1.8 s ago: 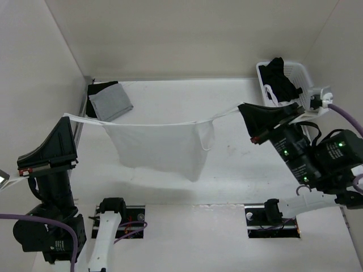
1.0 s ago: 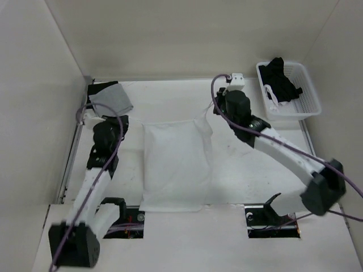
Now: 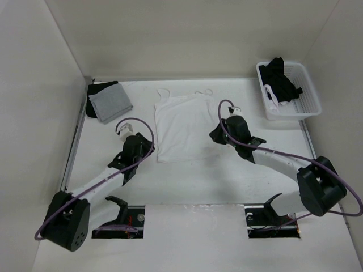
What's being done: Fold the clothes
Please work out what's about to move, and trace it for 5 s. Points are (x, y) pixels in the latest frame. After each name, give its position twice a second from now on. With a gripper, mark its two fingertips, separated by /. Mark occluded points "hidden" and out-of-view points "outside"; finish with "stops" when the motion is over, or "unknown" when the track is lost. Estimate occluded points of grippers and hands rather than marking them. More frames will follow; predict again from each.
white tank top: (187, 127) (187, 127) (184, 127) (182, 128) (183, 129) (184, 134) (185, 142) (183, 148) (182, 141) (184, 138) (184, 138)
robot's left gripper: (148, 145)/(153, 143) (156, 158)/(161, 155) (155, 149)/(156, 148) (149, 145)/(150, 144) (146, 139)/(147, 138) (145, 141)/(146, 140) (144, 138)/(145, 137) (142, 141)/(143, 140) (142, 150)/(143, 149) stops
robot's right gripper: (211, 133)/(211, 133) (216, 145)/(218, 145) (217, 145)/(220, 146) (213, 141)/(214, 141) (215, 134)/(215, 134) (217, 146)/(217, 146) (211, 156)/(211, 156) (213, 162)/(213, 162) (210, 126)/(213, 127) (213, 157)/(217, 158) (209, 153)/(213, 155)

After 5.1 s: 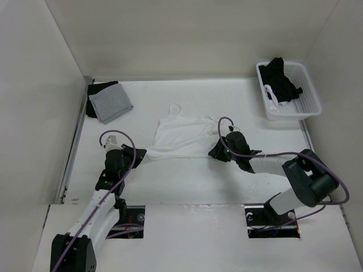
white tank top: (184, 138) (183, 137) (181, 134) (180, 147) (181, 111) (183, 113) (182, 140) (179, 148) (179, 138) (180, 131) (180, 131)
robot's left gripper: (144, 150)/(145, 150) (143, 148)/(144, 147) (120, 112)/(121, 112) (130, 106)/(131, 105) (138, 87)/(139, 85) (142, 113)/(143, 112) (143, 153)/(144, 152) (140, 133)/(141, 132) (141, 112)/(144, 106) (140, 142)/(144, 138) (145, 147)/(147, 144)
robot's right gripper: (209, 153)/(212, 154) (212, 152)/(212, 152) (243, 126)/(243, 126) (230, 115)/(230, 115) (222, 87)/(222, 87) (226, 119)/(226, 119) (214, 170)/(214, 170) (221, 133)/(221, 133) (211, 107)/(214, 109) (211, 141)/(212, 141) (215, 146)/(219, 148)

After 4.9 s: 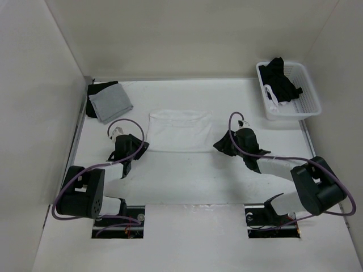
white tank top: (180, 131) (180, 131) (180, 131) (179, 144) (170, 162) (157, 174) (157, 173) (157, 173) (160, 168) (172, 149) (175, 164)
robot's left gripper: (144, 147)/(148, 144) (144, 147)/(147, 145) (144, 147)/(145, 146) (144, 145)/(144, 145) (132, 135)/(133, 134) (141, 141)/(142, 140) (136, 139)/(136, 138) (136, 140)/(136, 139) (136, 140)/(136, 139) (126, 127)/(126, 126) (123, 137)/(123, 137)
robot's right gripper: (214, 145)/(218, 146) (214, 148)/(217, 150) (213, 149)/(214, 149) (214, 147)/(214, 147) (228, 145)/(228, 145) (215, 146)/(216, 146) (194, 169)/(199, 170) (190, 168)/(193, 169) (192, 169)/(192, 169) (215, 146)/(215, 146) (223, 172)/(223, 172)

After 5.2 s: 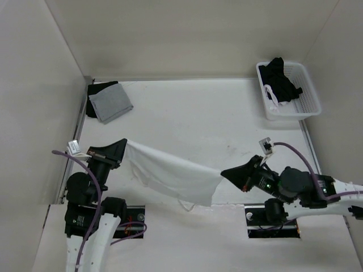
white tank top: (175, 175) (179, 160) (179, 146) (178, 145) (176, 148) (175, 150) (175, 150) (176, 152) (177, 154) (179, 155) (188, 155)
robot's left gripper: (125, 139)/(125, 138) (138, 143)/(139, 142) (143, 123)/(143, 122) (139, 133)/(139, 133) (139, 140)/(140, 139) (139, 144)/(139, 143) (139, 143)/(140, 142) (139, 147)/(140, 146) (137, 161)/(139, 159) (149, 153)/(151, 151) (172, 152)/(174, 151)
robot's right gripper: (221, 171)/(221, 171) (217, 144)/(217, 144) (212, 123)/(212, 123) (216, 131)/(216, 131) (211, 144)/(213, 144) (207, 141)/(210, 143) (208, 138)/(208, 138) (212, 153)/(212, 153) (213, 156)/(216, 157) (210, 156)/(210, 156) (223, 142)/(223, 142)

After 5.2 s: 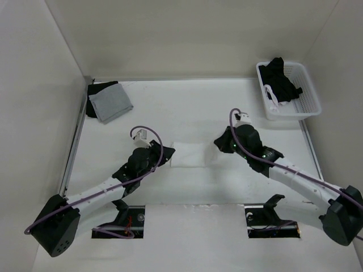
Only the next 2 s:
white tank top: (192, 155) (187, 155) (183, 156) stops
robot's left gripper: (171, 150)/(174, 149) (151, 140)/(153, 138) (149, 144)/(152, 141) (144, 155)/(150, 151) (145, 155)/(152, 151)
robot's right gripper: (215, 141)/(215, 141) (171, 157)/(174, 155) (186, 158)/(187, 158) (234, 137)/(240, 140) (235, 139)/(243, 143)

